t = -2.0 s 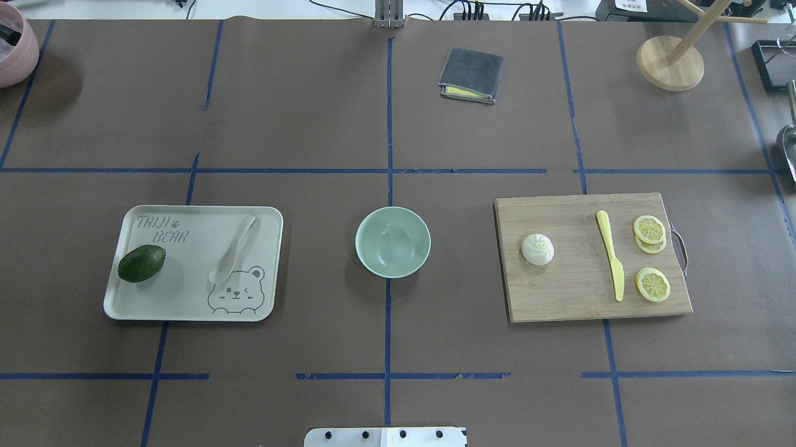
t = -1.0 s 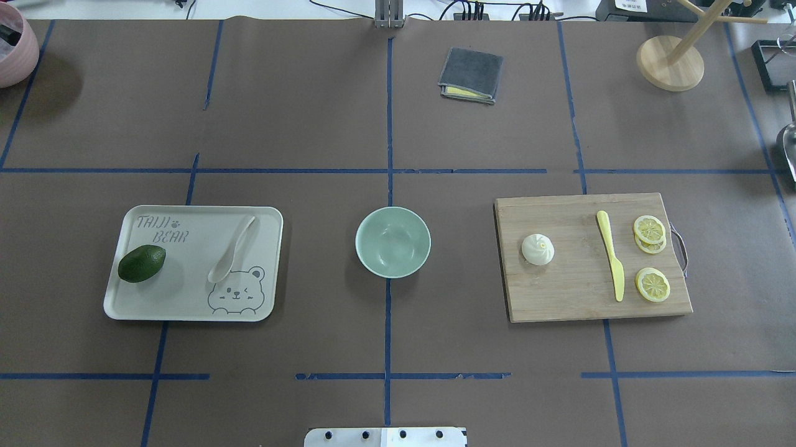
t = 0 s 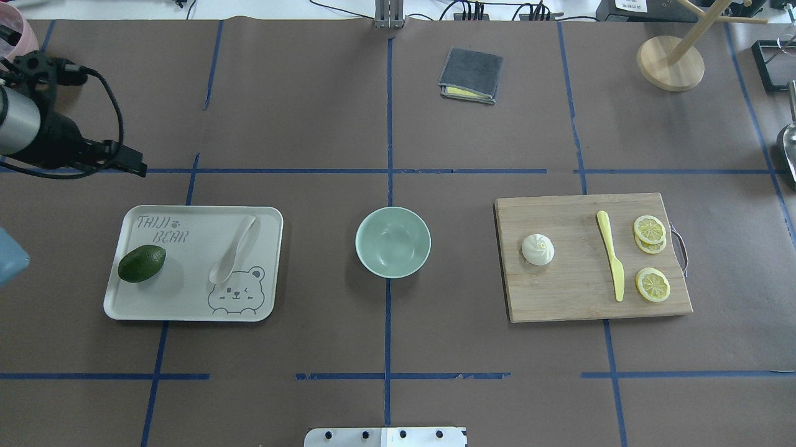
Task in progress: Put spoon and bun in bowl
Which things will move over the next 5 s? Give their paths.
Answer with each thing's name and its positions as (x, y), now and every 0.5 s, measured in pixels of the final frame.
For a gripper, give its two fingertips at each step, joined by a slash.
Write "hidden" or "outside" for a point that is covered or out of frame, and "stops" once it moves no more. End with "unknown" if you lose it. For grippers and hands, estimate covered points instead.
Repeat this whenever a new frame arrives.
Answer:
white soup spoon: (231, 251) (231, 251) (231, 251) (231, 251) (231, 251) (233, 251) (234, 252) (232, 246) (228, 227) (253, 213) (271, 210)
robot's left gripper: (93, 166)/(142, 171) (171, 206)/(218, 207) (205, 232)/(250, 232) (218, 241)/(256, 242) (221, 241)/(254, 242) (225, 242)/(256, 243) (231, 242)/(253, 243) (240, 239)/(243, 239) (227, 216)/(231, 216) (257, 198)/(261, 197) (277, 192)/(281, 191)
robot's right gripper: outside (769, 142)/outside (731, 145)/(780, 159) (705, 149)/(754, 163) (691, 152)/(741, 166) (685, 155)/(735, 169) (674, 159)/(724, 173) (658, 161)/(709, 175) (611, 177)/(659, 190) (550, 214)/(597, 223) (521, 241)/(566, 247)

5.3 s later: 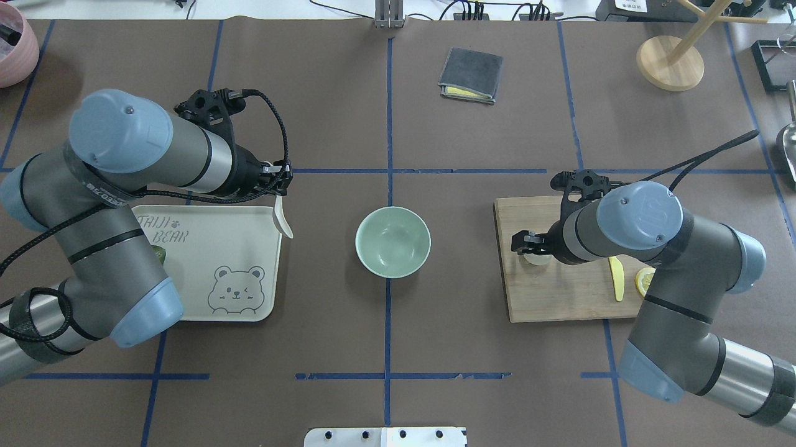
white soup spoon: (281, 207) (312, 206) (341, 208) (364, 219) (386, 230) (391, 231) (392, 230) (392, 230) (386, 231) (379, 232) (379, 232)
white steamed bun: (537, 250) (538, 243) (536, 234) (530, 223) (523, 211) (478, 215) (426, 223) (402, 236) (402, 241) stops
robot's left gripper: (281, 190)/(284, 190) (293, 187)/(296, 186) (344, 193)/(347, 192) (370, 203)/(373, 202) (377, 208)/(388, 203) (326, 190)/(369, 172) (222, 142)/(270, 133) (142, 111)/(192, 110) (87, 97)/(139, 101) (17, 90)/(72, 100) outside
robot's right gripper: (519, 249)/(563, 254) (531, 249)/(545, 251) (534, 230)/(541, 231) (528, 215)/(533, 216) (520, 210)/(525, 211) (488, 203)/(493, 204) (423, 223)/(428, 224) (392, 233)/(406, 235) (374, 229)/(422, 237) (380, 222)/(429, 231) (446, 199)/(496, 201)

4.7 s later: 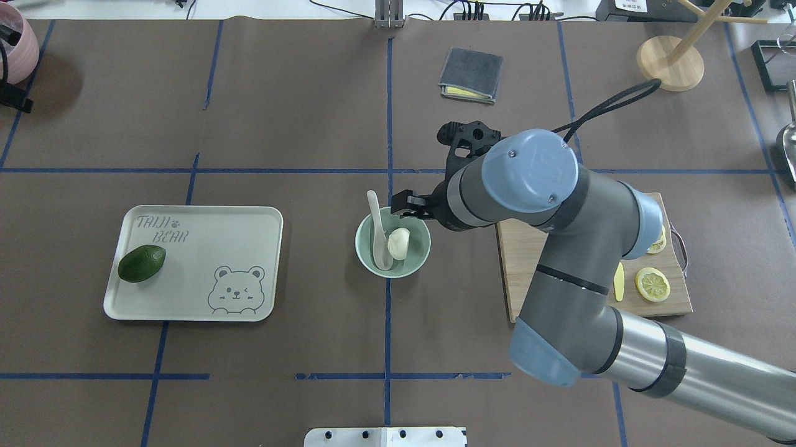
robot's left gripper: outside/(29, 106) outside outside outside outside stops
robot's right gripper: (403, 213)/(453, 220) (498, 179)/(548, 178) (640, 140)/(687, 133) (764, 132)/outside outside outside outside outside outside outside outside

